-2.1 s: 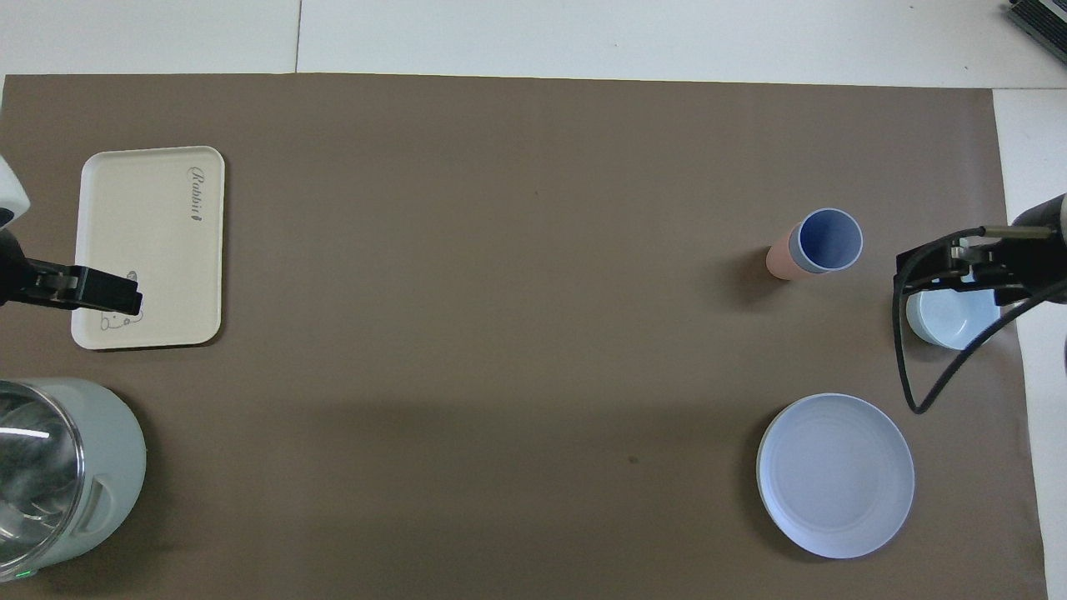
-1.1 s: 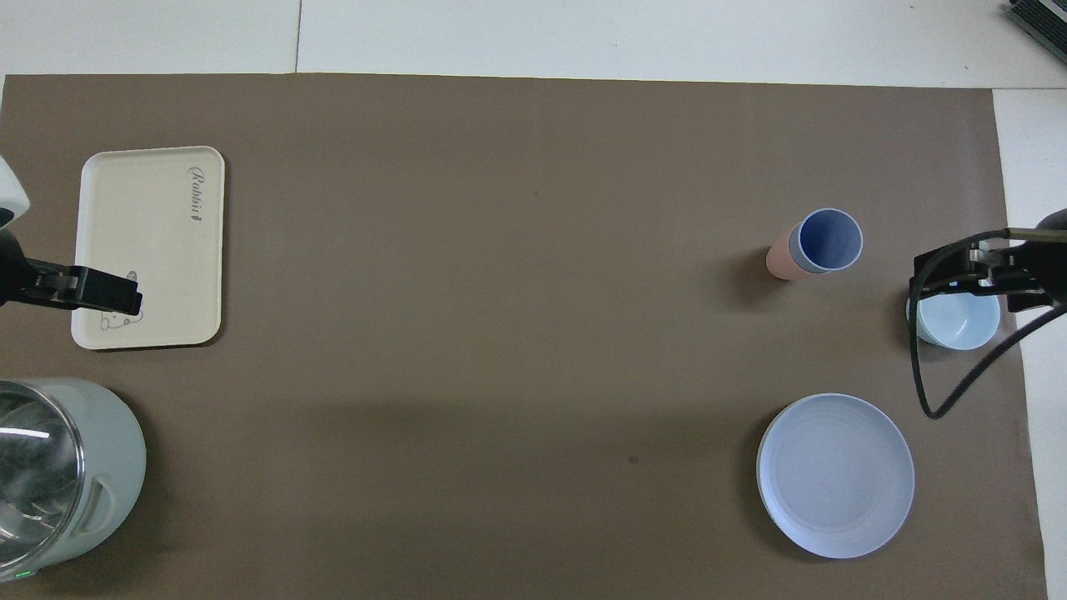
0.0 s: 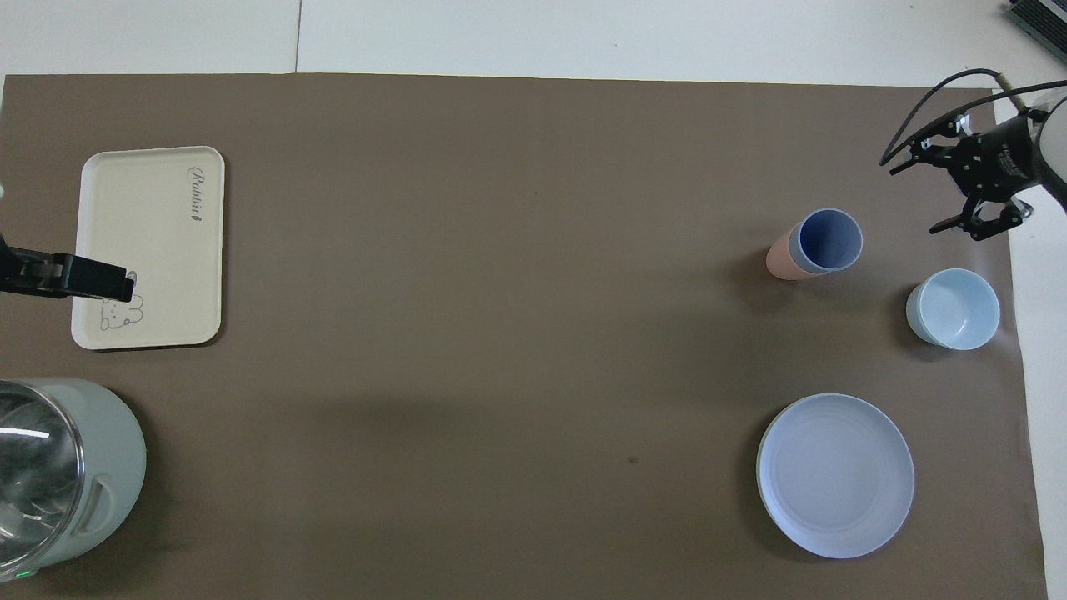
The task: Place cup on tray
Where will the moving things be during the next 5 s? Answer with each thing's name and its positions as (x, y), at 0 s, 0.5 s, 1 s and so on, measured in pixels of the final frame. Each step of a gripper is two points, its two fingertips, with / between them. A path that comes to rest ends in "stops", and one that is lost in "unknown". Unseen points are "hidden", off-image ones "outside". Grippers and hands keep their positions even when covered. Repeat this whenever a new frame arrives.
blue cup: (819, 243) (819, 243) (819, 243) (793, 243) (746, 241) (614, 214) (537, 205) (522, 210) (522, 210) (517, 204) (499, 197)
pink cup: (805, 250) (805, 250) (805, 250) (780, 249) (735, 246) (615, 223) (542, 215) (528, 222) (529, 221) (539, 215) (559, 207)
robot's left gripper: (123, 289)/(31, 283) (123, 299)/(31, 293) (121, 299)/(29, 294) (121, 300)/(29, 294) (122, 300)/(30, 294) (261, 278)/(171, 292) (460, 249)/(389, 290) (492, 220)/(436, 263) (519, 215)/(472, 252) (494, 220)/(490, 223) (468, 215)/(464, 218)
robot's right gripper: (933, 224)/(896, 171) (861, 242)/(837, 190) (815, 280)/(795, 229) (797, 280)/(781, 232) (726, 274)/(711, 227) (610, 256)/(602, 204) (543, 251)/(543, 194) (528, 258)/(527, 200) (530, 258)/(529, 200) (533, 250)/(533, 192) (554, 246)/(556, 189)

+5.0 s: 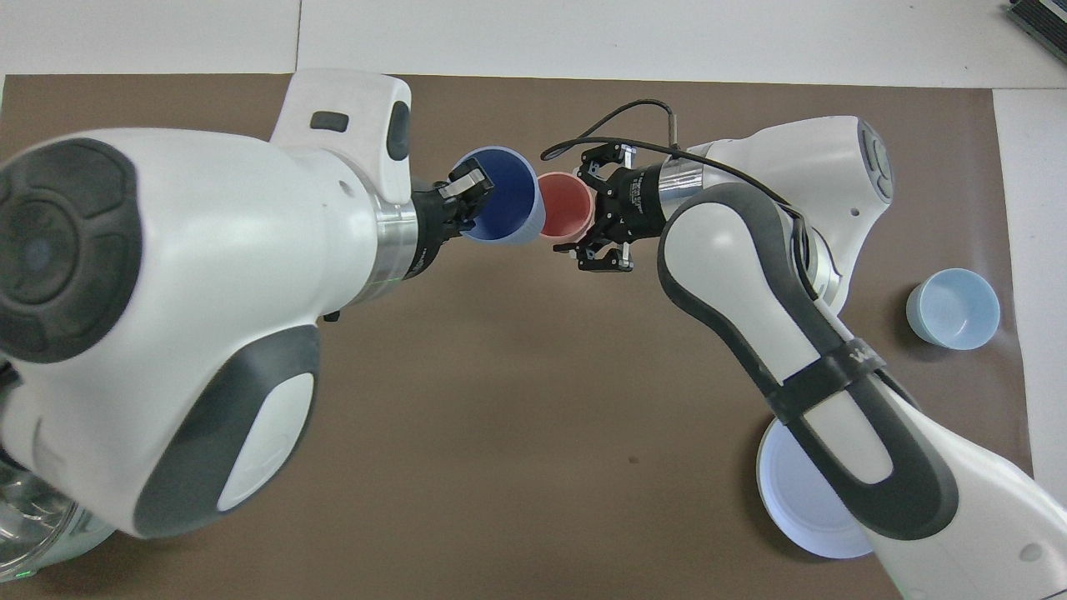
blue cup: (499, 197) (319, 172) (161, 213) (123, 243) (130, 252) stops
pink cup: (560, 207) (703, 203) (802, 219) (800, 238) (794, 240) (793, 241) (794, 242) (795, 243) (792, 246) (787, 249) (795, 244)
robot's left gripper: (464, 215)/(460, 218) (273, 188)/(270, 191) (114, 222)/(111, 224) (81, 249)/(78, 250) (91, 237)/(56, 249) (82, 230)/(8, 232) (195, 272)/(117, 256) (145, 284)/(51, 269) (127, 288)/(31, 274) stops
robot's right gripper: (557, 245)/(560, 188) (688, 239)/(697, 190) (779, 250)/(792, 205) (778, 265)/(790, 221) (774, 266)/(786, 222) (769, 269)/(784, 220) (779, 269)/(796, 215) (802, 280)/(811, 222) (826, 287)/(814, 230) (824, 280)/(811, 223) (853, 269)/(829, 217)

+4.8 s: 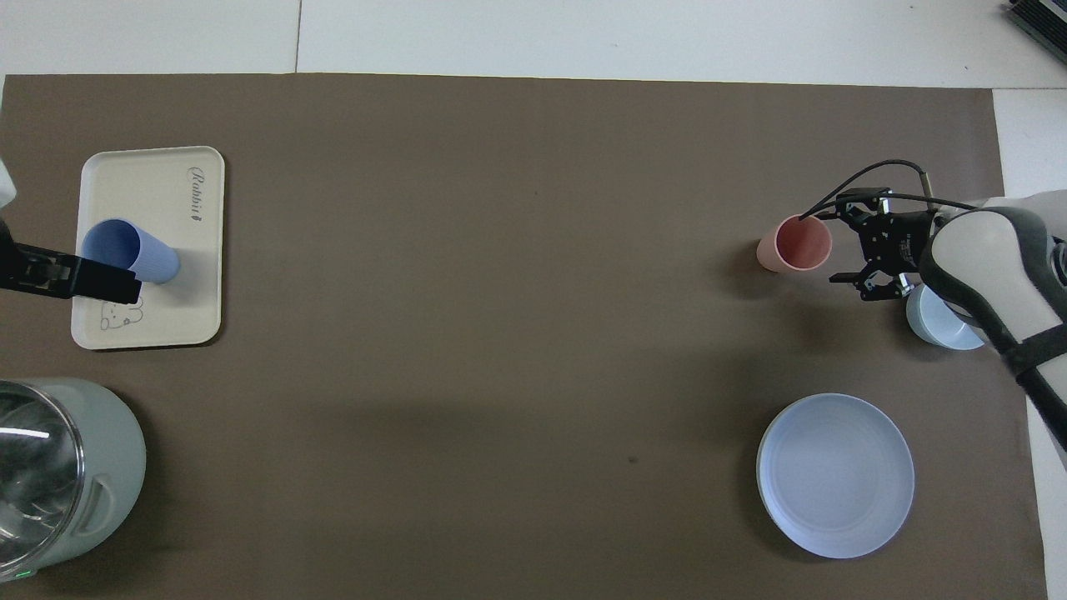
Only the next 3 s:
robot's right gripper: (833, 273)/(818, 218) (885, 255)/(848, 210) (901, 274)/(839, 243) (913, 301)/(837, 280) (975, 282)/(888, 271) (972, 274)/(886, 264) (976, 280)/(889, 277)

